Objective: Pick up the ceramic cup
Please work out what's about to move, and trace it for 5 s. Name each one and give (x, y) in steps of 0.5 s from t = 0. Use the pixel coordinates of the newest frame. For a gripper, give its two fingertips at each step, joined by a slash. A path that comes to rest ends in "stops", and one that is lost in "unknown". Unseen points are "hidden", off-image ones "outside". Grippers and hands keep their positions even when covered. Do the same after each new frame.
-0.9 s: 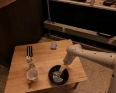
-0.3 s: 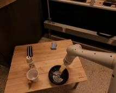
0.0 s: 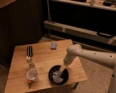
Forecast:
robot's right gripper: (60, 70)/(66, 63) (60, 70)/(66, 63) (60, 70)/(66, 63) (61, 67)/(67, 60) (59, 62)/(67, 55) (57, 62)/(66, 55) (56, 62)/(65, 55) (49, 69)/(60, 59) (37, 73)/(49, 62) (32, 73)/(43, 62) (32, 75)/(43, 64)

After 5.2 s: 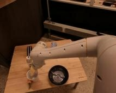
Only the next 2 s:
white ceramic cup: (33, 75) (33, 75) (33, 75) (33, 77) (37, 74)
robot's right gripper: (32, 74)/(42, 64) (33, 74)/(43, 65) (34, 74)/(42, 67) (36, 73)/(38, 71) (38, 72)/(38, 72)

